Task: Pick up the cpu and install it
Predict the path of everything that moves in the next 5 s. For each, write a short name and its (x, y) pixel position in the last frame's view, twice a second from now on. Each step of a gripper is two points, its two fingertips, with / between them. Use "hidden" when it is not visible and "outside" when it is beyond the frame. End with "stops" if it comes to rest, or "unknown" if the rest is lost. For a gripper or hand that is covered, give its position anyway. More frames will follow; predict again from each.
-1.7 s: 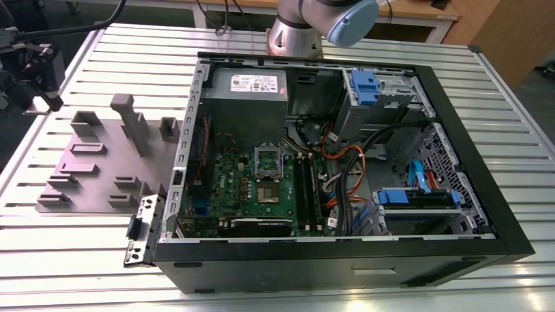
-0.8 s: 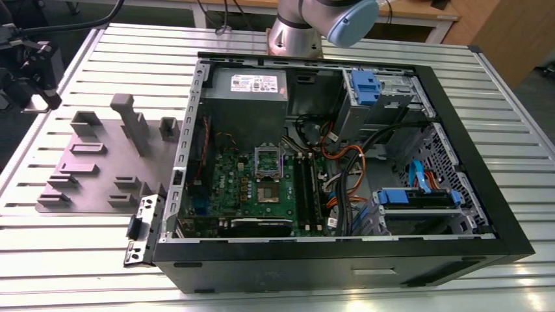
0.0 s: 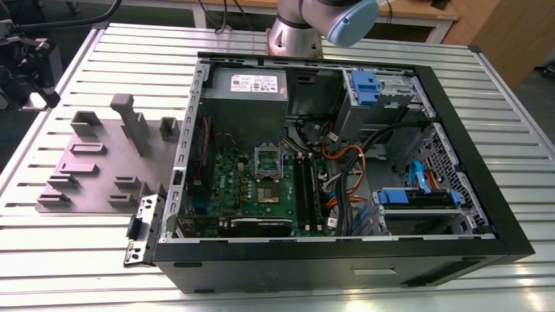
square silver CPU: (35, 101) (34, 100) (33, 99) (32, 97) (31, 96) (31, 96) (31, 95) (29, 93) (27, 91) (25, 89) (24, 88)
gripper: (57, 110)/(31, 109) (56, 109)/(30, 108) (55, 108)/(29, 107) (54, 106)/(27, 106) (53, 105)/(26, 104) (53, 105)/(26, 104) (52, 104)/(25, 103) (51, 102)/(24, 102) (49, 100)/(22, 99) (47, 97)/(20, 97) (47, 96)/(19, 96)

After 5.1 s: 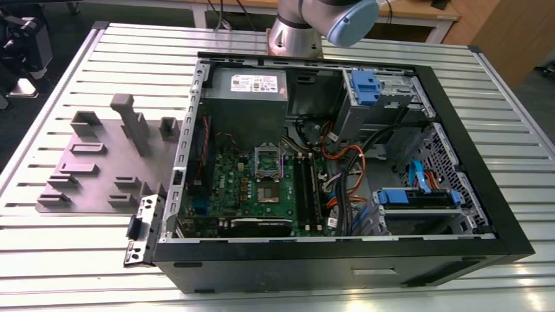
square silver CPU: (23, 88) (23, 88) (22, 86) (19, 82) (16, 78) (13, 73) (10, 69) (8, 68) (7, 66) stops
gripper: (47, 96)/(19, 96) (46, 96)/(19, 96) (46, 96)/(19, 96) (45, 95)/(17, 94) (41, 90)/(13, 89) (37, 84)/(8, 84) (33, 80)/(4, 79) (32, 78)/(3, 78) (32, 78)/(3, 77) (32, 78)/(2, 77) (28, 73)/outside

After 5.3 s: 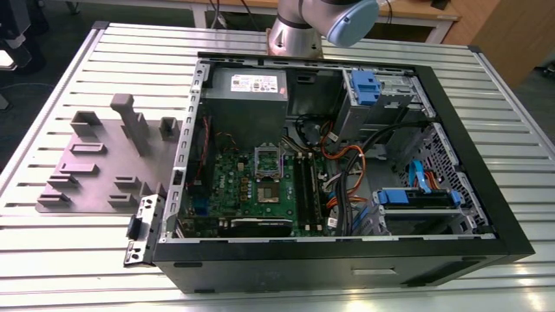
gripper: (26, 70)/outside (21, 63)/outside (16, 57)/outside stops

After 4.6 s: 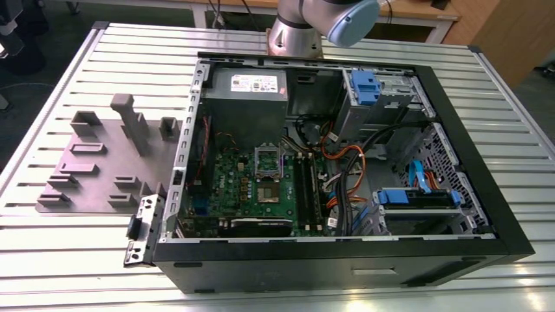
gripper: (17, 58)/outside (17, 58)/outside (19, 58)/outside (21, 58)/outside (22, 58)/outside (23, 58)/outside (25, 58)/outside (26, 59)/outside (28, 59)/outside stops

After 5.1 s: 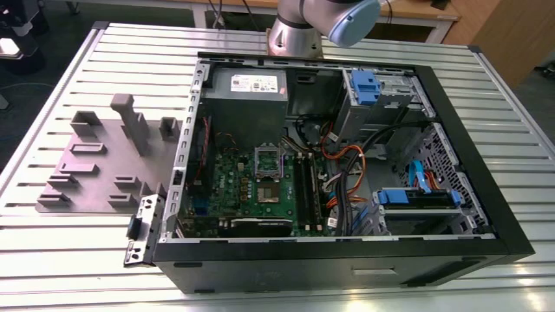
square silver CPU: (8, 49) (9, 49) (11, 49) (13, 49) (14, 49) (16, 49) (17, 49) (19, 49) stops
gripper: (31, 59)/outside (32, 59)/outside (35, 59)/(3, 57) (36, 59)/(4, 57) (38, 59)/(5, 57) (39, 59)/(7, 57) (40, 59)/(8, 58) (42, 59)/(10, 58) stops

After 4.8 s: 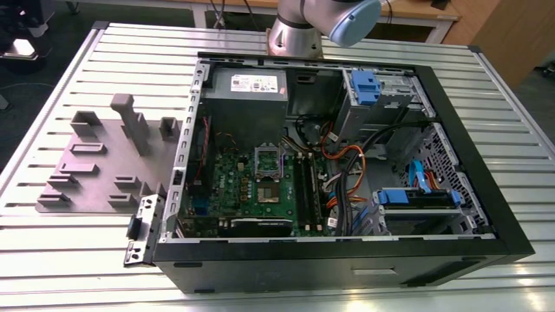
square silver CPU: (23, 49) (23, 49) (25, 49) (26, 49) (27, 49) (28, 49) (29, 49) (30, 49) stops
gripper: (45, 59)/(13, 58) (47, 59)/(15, 58) (48, 59)/(16, 58) (49, 59)/(17, 58) (50, 59)/(18, 58) (51, 59)/(19, 58) (52, 59)/(21, 58) (53, 59)/(21, 58) stops

